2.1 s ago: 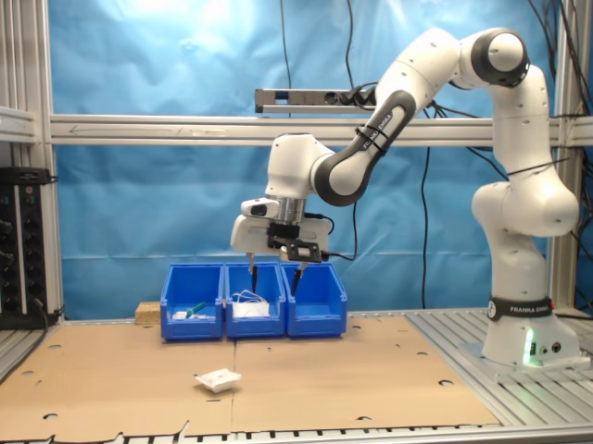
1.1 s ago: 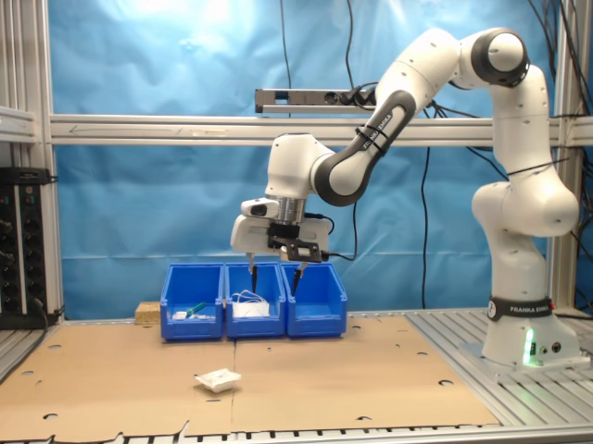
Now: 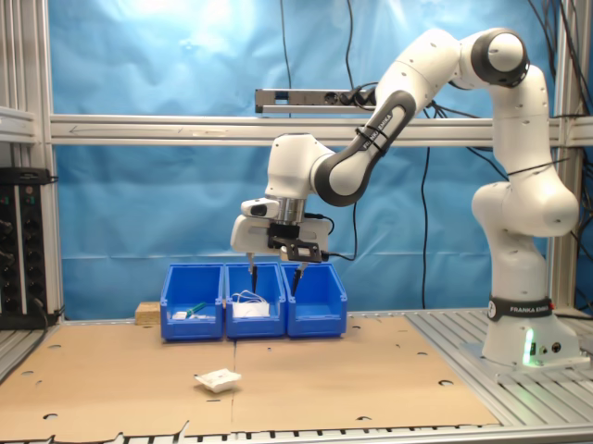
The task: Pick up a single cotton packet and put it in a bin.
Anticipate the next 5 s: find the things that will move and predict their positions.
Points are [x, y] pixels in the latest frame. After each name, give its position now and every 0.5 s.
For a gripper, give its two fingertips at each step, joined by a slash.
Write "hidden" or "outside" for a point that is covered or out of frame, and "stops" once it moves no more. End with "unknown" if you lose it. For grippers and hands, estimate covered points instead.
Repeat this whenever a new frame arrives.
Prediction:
robot gripper: [254, 293]/[292, 295] [250, 290]/[288, 293] [228, 293]/[267, 295] [207, 297]/[247, 298] [204, 318]/[241, 312] [205, 343]/[240, 334] [204, 363]/[237, 351] [200, 376]/[233, 361] [202, 388]/[235, 373] [201, 393]/[233, 376] [199, 397]/[231, 380]

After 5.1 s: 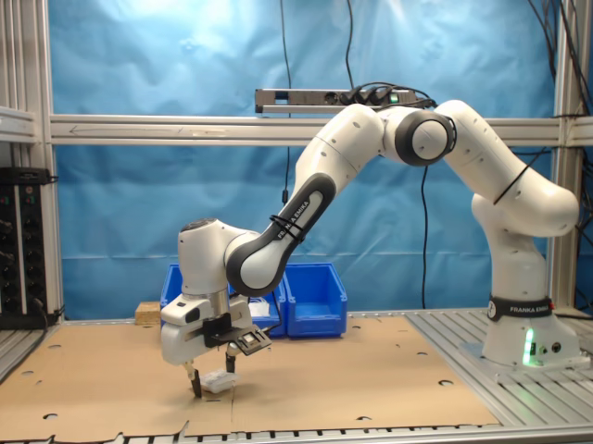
white cotton packet: [218, 380] [218, 380] [218, 380] [217, 380] [216, 380] [215, 379] [214, 379] [214, 379] [212, 364] [213, 337] [223, 305]
robot gripper: [199, 398]/[231, 381] [199, 398]/[231, 381] [199, 398]/[231, 381] [200, 397]/[230, 381] [204, 394]/[226, 383] [208, 392]/[222, 384] [210, 390]/[220, 385] [210, 390]/[220, 385] [208, 375]/[217, 370] [209, 348]/[219, 342] [220, 315]/[229, 310]

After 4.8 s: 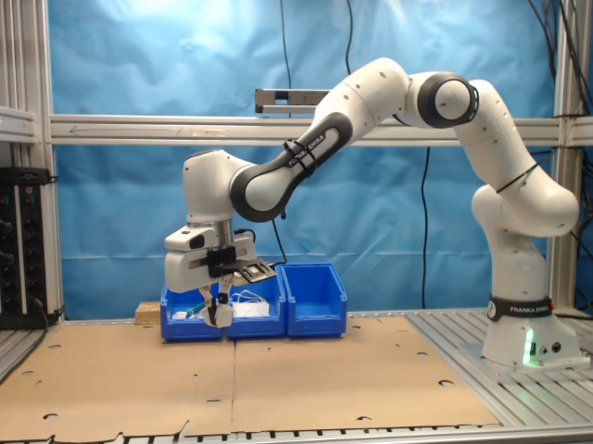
white cotton packet: [217, 314] [232, 292] [249, 270] [268, 248] [286, 237] [292, 237] [296, 239] [300, 243] stops
robot gripper: [213, 325]/[222, 319] [229, 301]/[238, 297] [246, 278]/[255, 275] [264, 255]/[274, 253] [282, 245]/[292, 241] [288, 244]/[297, 241] [292, 246]/[302, 243] [296, 249]/[305, 246] stops

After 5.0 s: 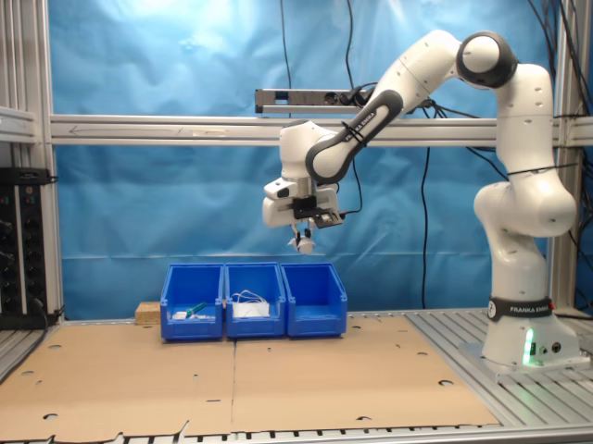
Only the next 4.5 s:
white cotton packet: [302, 244] [302, 244] [301, 244] [306, 296] [307, 309] stops

